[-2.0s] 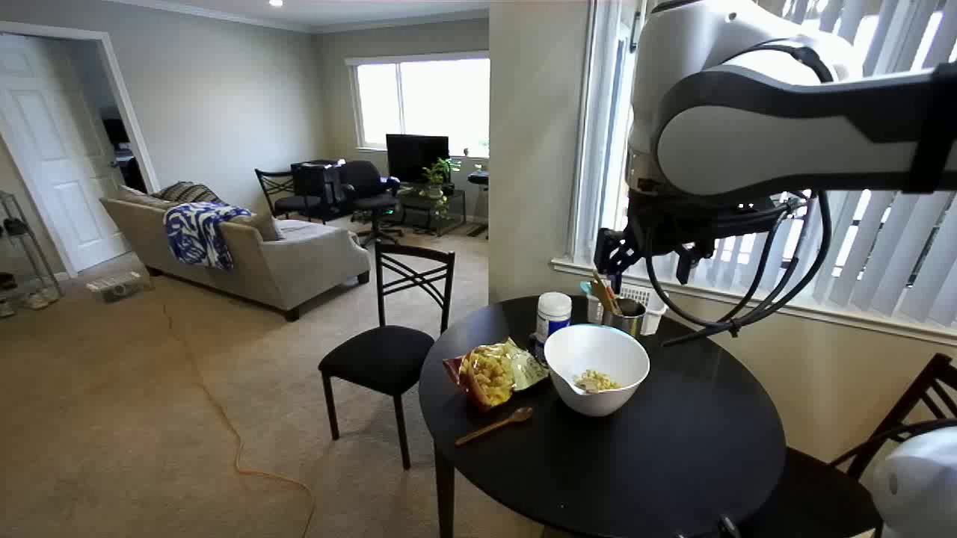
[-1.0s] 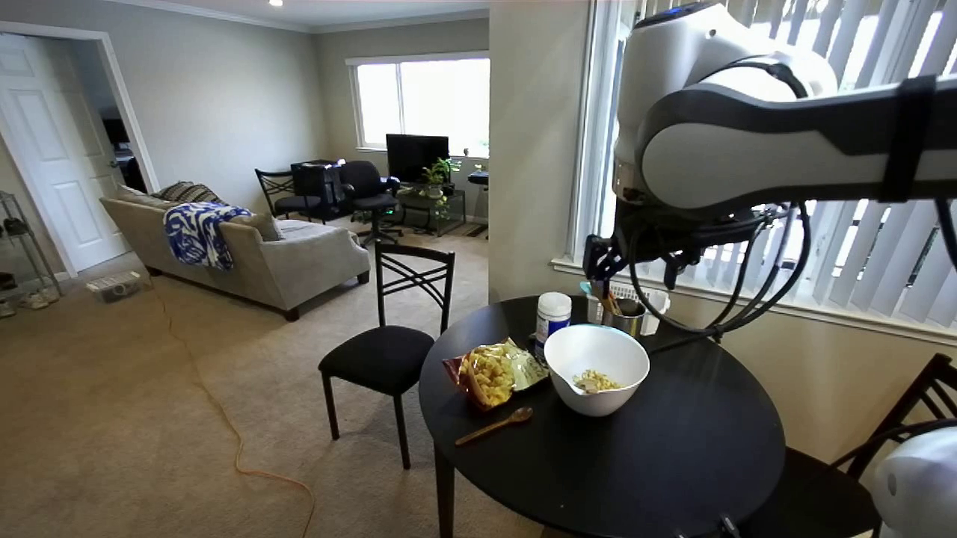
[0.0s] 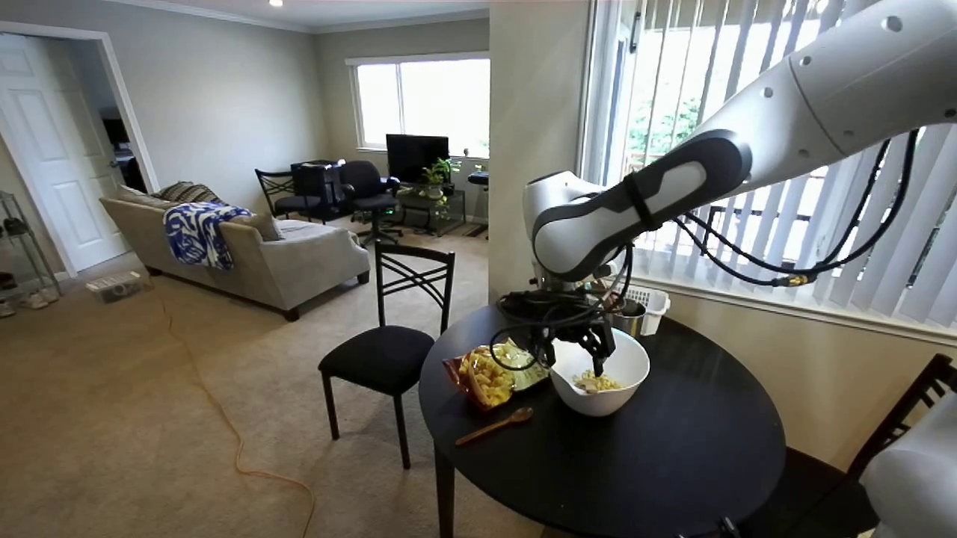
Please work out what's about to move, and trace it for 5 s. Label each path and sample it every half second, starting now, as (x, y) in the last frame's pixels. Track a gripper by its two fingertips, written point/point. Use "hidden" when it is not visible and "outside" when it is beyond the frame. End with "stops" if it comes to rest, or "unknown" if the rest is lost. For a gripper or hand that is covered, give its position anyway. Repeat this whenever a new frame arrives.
white mixing bowl: (597, 369) (597, 369) (597, 369) (597, 369) (597, 369) (597, 369) (597, 369) (597, 369) (606, 369) (616, 371) (617, 370)
gripper: (598, 372)/(555, 363) (565, 386)/(528, 370) (574, 372)/(539, 356) (569, 372)/(547, 349) (568, 370)/(550, 346) (548, 363)/(538, 334) (572, 382)/(572, 351) (590, 388)/(595, 357) (574, 412)/(575, 377) (580, 413)/(581, 378) (589, 408)/(589, 374)

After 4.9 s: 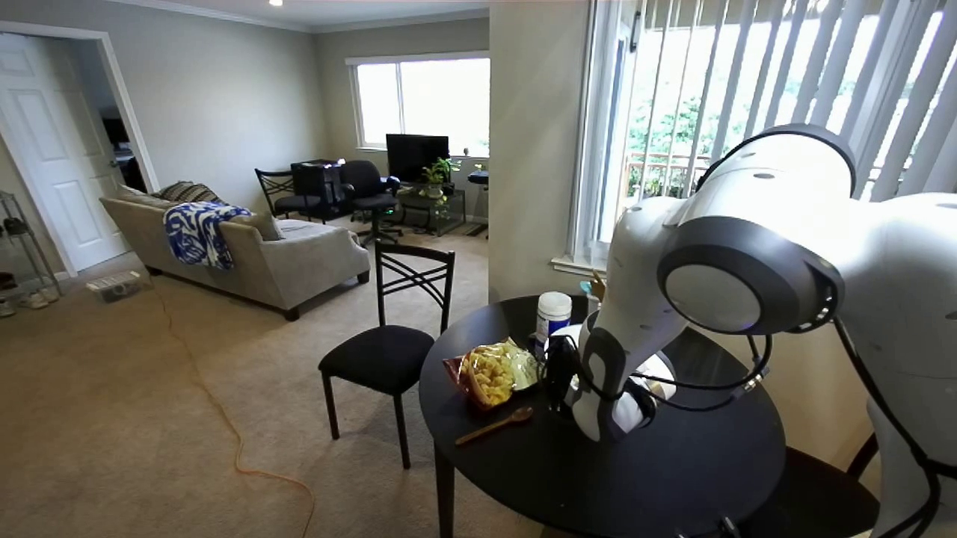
gripper: (589, 410)/(590, 375) (586, 393)/(587, 359) (593, 390)/(592, 356) (590, 393)/(589, 359) (590, 395)/(588, 361) (593, 395)/(591, 362) (594, 391)/(592, 368) (594, 384)/(593, 375) (597, 395)/(595, 370) (598, 395)/(595, 361) (597, 385)/(596, 351)

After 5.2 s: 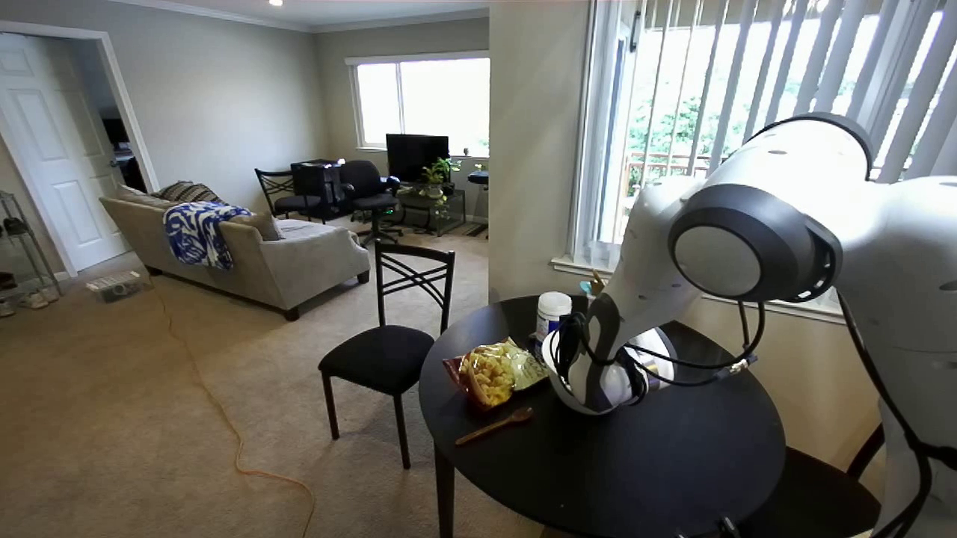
gripper: (597, 385)/(596, 351) (597, 385)/(595, 351) (594, 383)/(593, 350) (592, 383)/(590, 350) (590, 381)/(588, 358) (586, 386)/(584, 353) (593, 385)/(591, 352) (582, 392)/(579, 359) (579, 395)/(578, 362) (571, 396)/(578, 364) (571, 400)/(579, 369)

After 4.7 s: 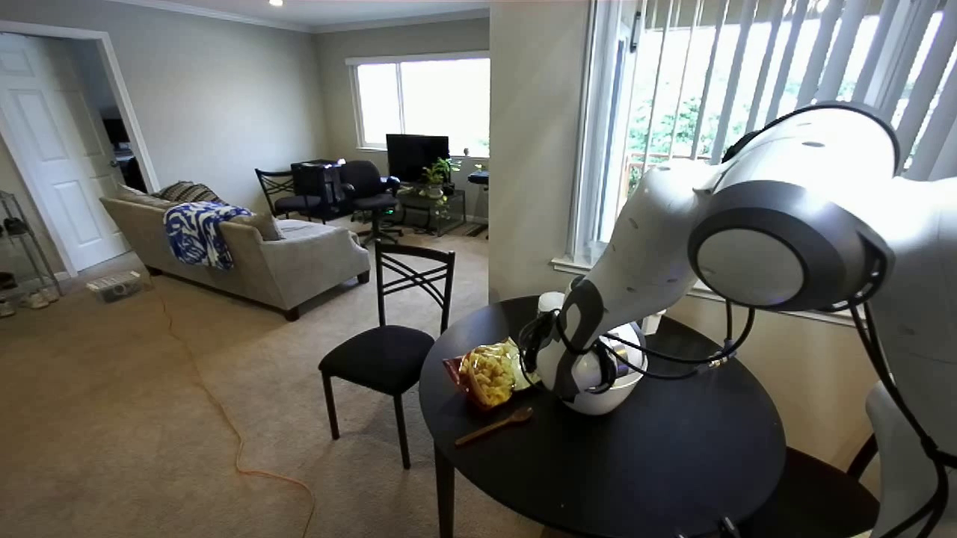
gripper: (569, 398)/(576, 367) (571, 398)/(580, 367) (572, 391)/(579, 368) (576, 382)/(579, 371) (575, 385)/(582, 363) (576, 389)/(585, 359) (581, 380)/(587, 359) (582, 368)/(584, 361) (585, 357)/(586, 352) (578, 345)/(579, 340) (583, 345)/(582, 340)

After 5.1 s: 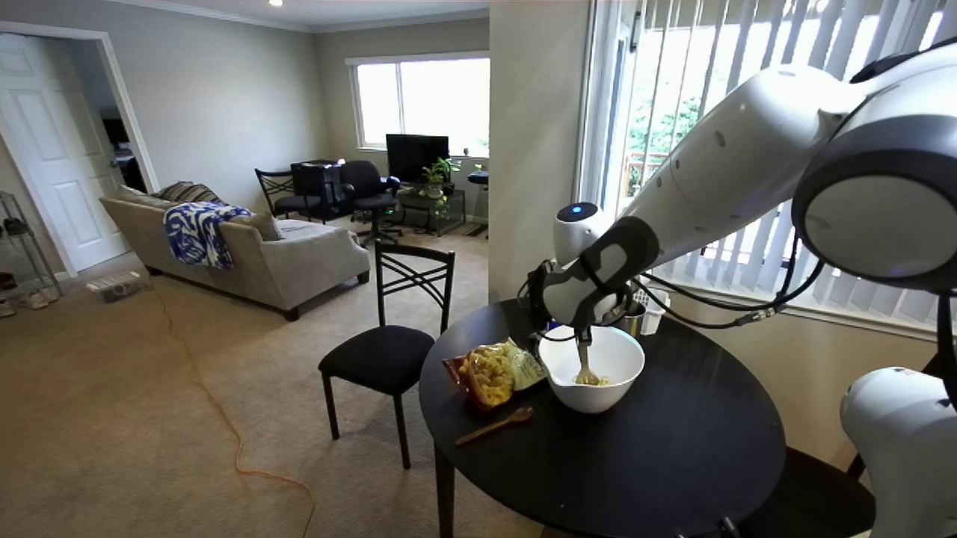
gripper: (583, 344)/(582, 340) (582, 348)/(582, 344) (588, 336)/(588, 332) (588, 336)/(589, 332) (590, 338)/(591, 334) (592, 342)/(593, 339) (584, 337)/(585, 334) (584, 337)/(585, 334) (588, 329)/(589, 326) (591, 325)/(592, 322) (587, 320)/(588, 318)

